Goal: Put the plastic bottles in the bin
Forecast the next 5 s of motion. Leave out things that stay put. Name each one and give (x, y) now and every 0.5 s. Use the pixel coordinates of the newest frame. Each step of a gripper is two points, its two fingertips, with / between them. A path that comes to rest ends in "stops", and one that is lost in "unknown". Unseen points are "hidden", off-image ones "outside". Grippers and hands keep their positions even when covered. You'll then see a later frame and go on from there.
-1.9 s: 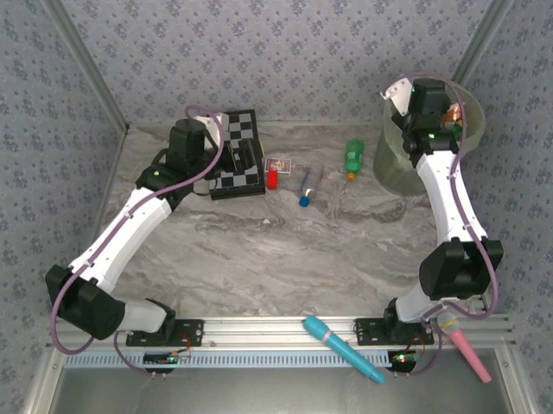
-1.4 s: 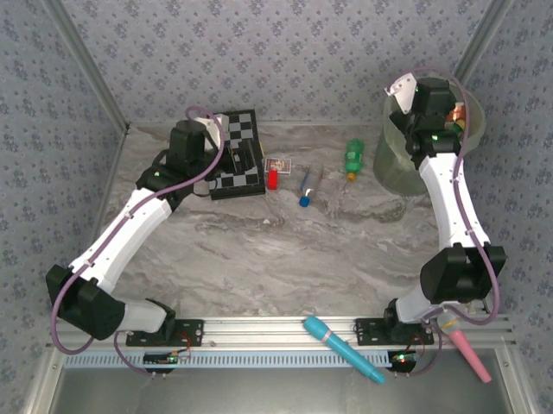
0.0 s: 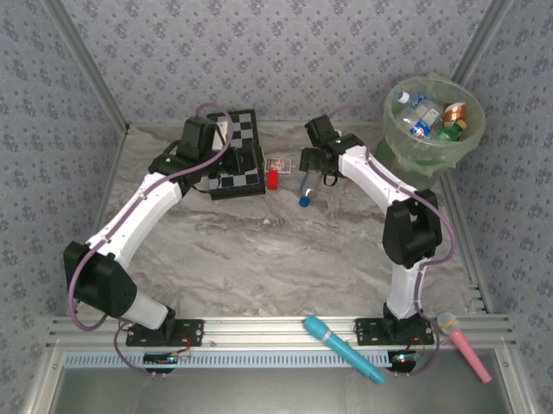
clear bottle with blue cap: (311, 183) (311, 183) (313, 183) (315, 177) (319, 160) (347, 137) (417, 108) (471, 112) (462, 110) (453, 114) (452, 115)
robot's left gripper: (232, 163)/(259, 156) (226, 161)/(253, 155) (221, 164)/(249, 158) (220, 164)/(248, 158) (220, 165)/(248, 159) (225, 149)/(253, 145) (231, 148)/(258, 144) (235, 150)/(261, 146) (235, 155)/(262, 151) stops
robot's right gripper: (310, 164)/(337, 169) (307, 176)/(330, 183) (305, 182)/(323, 189) (307, 183)/(321, 188) (307, 169)/(322, 174) (335, 122)/(351, 131) (411, 95)/(427, 108) (478, 102)/(490, 119) (471, 96)/(479, 114) (459, 94)/(473, 125) (459, 88)/(480, 118)

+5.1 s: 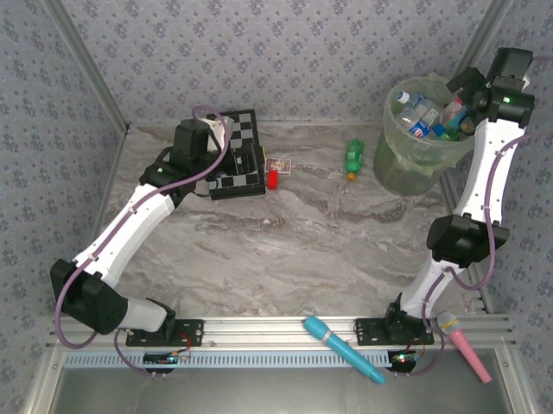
clear bottle with blue cap: (453, 115) (454, 115) (468, 106) (463, 108) (463, 108) (463, 108) (462, 109) (462, 109) (461, 109) (461, 110) (466, 108)
robot's left gripper: (234, 158)/(261, 154) (233, 159)/(260, 155) (234, 148)/(262, 143) (242, 150)/(271, 147) (240, 152)/(269, 149) (239, 157)/(268, 154) (239, 156)/(268, 153) (238, 157)/(267, 154) (237, 158)/(266, 156) (237, 156)/(266, 153) (238, 152)/(268, 149)
robot's right gripper: (461, 86)/(483, 116) (425, 82)/(458, 96) (428, 93)/(458, 109) (426, 85)/(457, 100) (436, 70)/(468, 86) (454, 52)/(487, 71) (443, 68)/(475, 87) (450, 67)/(481, 88) (439, 71)/(451, 73) (458, 79)/(459, 80) (469, 100)/(470, 101)

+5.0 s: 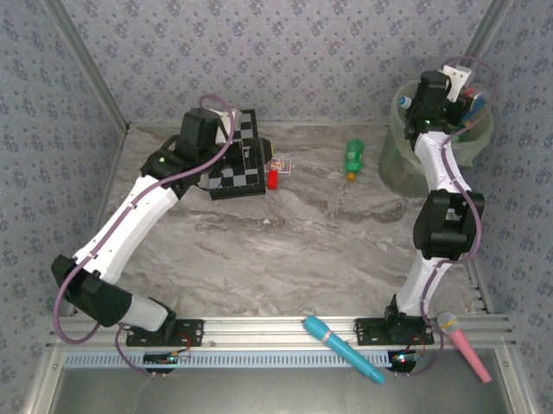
green bottle with orange cap: (353, 158) (353, 158) (353, 158) (353, 158) (353, 158) (353, 158) (352, 158) (351, 158) (349, 150) (355, 134) (398, 124)
robot's left gripper: (238, 152)/(268, 149) (241, 153)/(271, 150) (242, 153)/(271, 150) (239, 157)/(268, 154) (232, 165)/(261, 162) (221, 167)/(251, 164) (217, 170)/(247, 166) (215, 169)/(246, 165) (215, 168)/(246, 164) (216, 163)/(246, 160) (229, 157)/(259, 157)
robot's right gripper: (469, 100)/(470, 101) (478, 96)/(479, 97) (470, 110)/(471, 111) (440, 93)/(453, 98) (359, 107)/(388, 108) (339, 140)/(366, 138) (341, 152)/(366, 153) (342, 160)/(362, 161) (341, 157)/(357, 158) (345, 119)/(363, 122) (418, 90)/(434, 103)

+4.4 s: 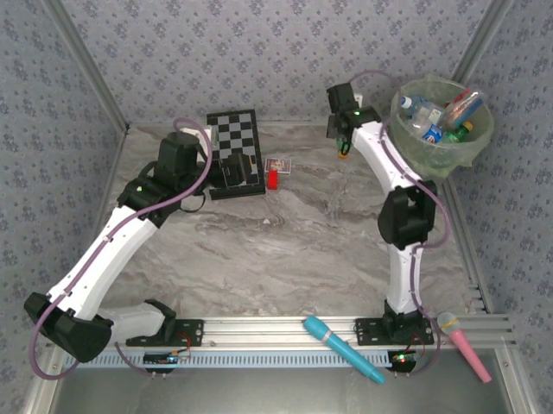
green bottle with orange cap: (347, 135) (389, 126) (432, 117) (463, 114) (461, 124) stops
robot's left gripper: (215, 165)/(245, 162) (227, 158)/(257, 158) (233, 152)/(262, 153) (234, 151)/(262, 151) (230, 151)/(258, 150) (231, 153)/(258, 151) (230, 157)/(257, 155) (216, 156)/(245, 152) (167, 177)/(199, 166) (139, 213)/(171, 203) (144, 212)/(174, 204)
robot's right gripper: (339, 130)/(356, 132) (397, 92)/(414, 102) (473, 94)/(482, 114) (470, 100)/(477, 120) (465, 94)/(478, 127) (463, 90)/(481, 122) (449, 91)/(468, 120) (443, 93)/(469, 118) (356, 137)/(391, 139) (348, 189)/(379, 187) (371, 196)/(401, 197)

